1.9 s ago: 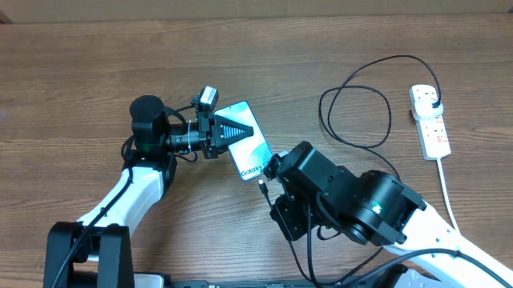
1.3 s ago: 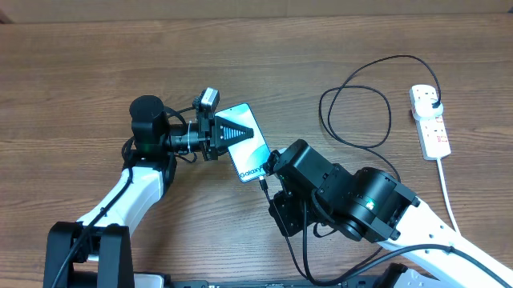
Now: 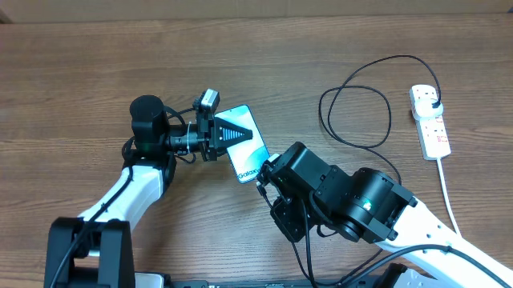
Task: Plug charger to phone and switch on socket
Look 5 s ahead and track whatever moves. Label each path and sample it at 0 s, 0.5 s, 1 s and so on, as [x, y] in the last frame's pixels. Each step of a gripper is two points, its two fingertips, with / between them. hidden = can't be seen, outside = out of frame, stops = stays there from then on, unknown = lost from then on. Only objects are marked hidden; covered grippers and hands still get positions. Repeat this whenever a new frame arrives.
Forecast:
robot's right gripper: [276, 214]/[277, 214] [277, 211]/[277, 211] [275, 212]/[275, 212] [276, 210]/[276, 210] [275, 210]/[275, 210] [275, 211]/[275, 211] [271, 210]/[271, 210] [271, 210]/[271, 210] [266, 204]/[266, 204] [276, 211]/[276, 211] [271, 219]/[271, 219]

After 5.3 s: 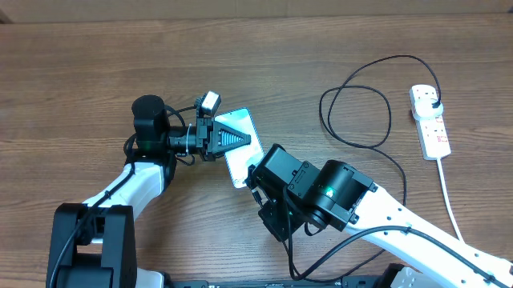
robot's right gripper: [271, 219]/[271, 219] [270, 220]/[270, 220] [269, 219]/[269, 219] [268, 219]/[268, 219] [267, 217]/[267, 217] [270, 219]/[270, 219] [269, 218]/[269, 218] [267, 217]/[267, 217] [267, 216]/[267, 216] [268, 212]/[268, 212] [266, 201]/[266, 201]

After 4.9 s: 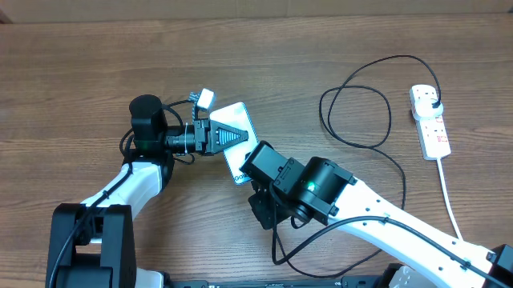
robot's right gripper: [265, 205]/[265, 205] [261, 189]/[261, 189] [255, 192]/[275, 181] [251, 203]/[272, 196] [260, 204]/[268, 201] [259, 201]/[259, 201] [260, 196]/[260, 196] [256, 189]/[256, 189] [245, 176]/[255, 172] [256, 190]/[266, 186] [256, 211]/[270, 207]

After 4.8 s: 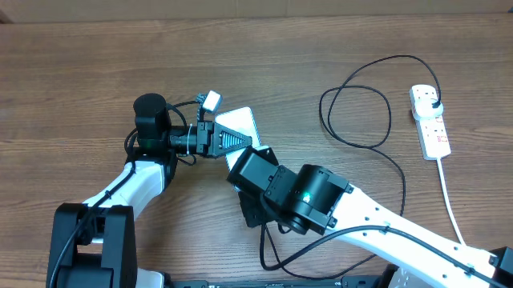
Galaxy smartphone: [240, 149] [240, 147] [240, 144] [239, 144] [247, 144] [269, 138] [296, 118] [264, 130] [236, 150] [234, 156] [234, 159]
black charging cable: [353, 155] [353, 155] [353, 154] [353, 154] [355, 154] [361, 153] [367, 148] [357, 150] [350, 155] stops
robot's left gripper: [251, 141]/[251, 141] [251, 140]/[251, 139] [250, 138]/[250, 138] [248, 136]/[248, 136] [252, 134]/[252, 133] [277, 135]/[278, 135] [297, 97]/[297, 96] [267, 144]/[268, 144] [239, 143]/[239, 143] [239, 156]/[243, 155] [232, 156]/[248, 152]
robot's right gripper: [248, 206]/[263, 201] [261, 204]/[268, 202] [259, 201]/[259, 201] [256, 195]/[257, 195] [255, 196]/[271, 190] [306, 168]/[350, 161] [387, 172]/[441, 181] [388, 167]/[442, 177] [385, 158]/[436, 170] [361, 146]/[413, 158] [324, 134]/[375, 144]

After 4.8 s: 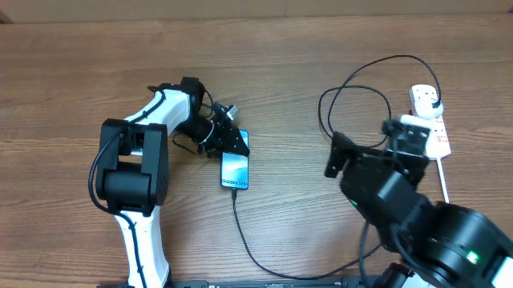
robot's left gripper: [236, 156]/[248, 153] [230, 156]/[248, 151] [225, 154]/[248, 149] [220, 152]/[247, 147] [218, 151]/[246, 147] [217, 136]/[245, 135] [206, 130]/[236, 129] [155, 63]/[196, 66] [71, 116]/[140, 127] [48, 186]/[127, 196] [45, 213]/[124, 223]
robot's right gripper: [338, 137]/[390, 147] [321, 127]/[366, 148] [325, 131]/[369, 153] [325, 132]/[369, 154] [329, 136]/[372, 157] [396, 149]/[397, 150] [473, 140]/[474, 142] [480, 123]/[480, 123] [450, 127]/[450, 127] [441, 121]/[441, 121] [442, 119]/[442, 119]

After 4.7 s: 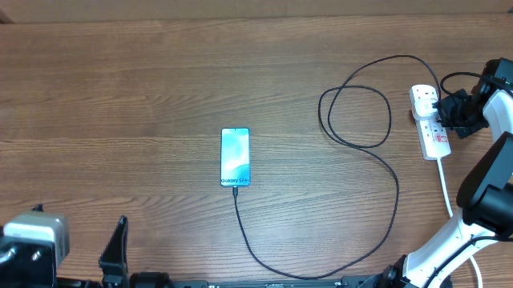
robot's left gripper: [46, 208]/[125, 219] [45, 213]/[125, 223] [43, 224]/[124, 234] outside outside outside outside outside [69, 272]/[145, 278] [115, 175]/[171, 183] [134, 161]/[182, 168]
robot's right gripper: [441, 120]/[441, 120] [439, 119]/[439, 119] [424, 124]/[424, 124] [508, 69]/[508, 69] outside outside outside outside outside outside outside

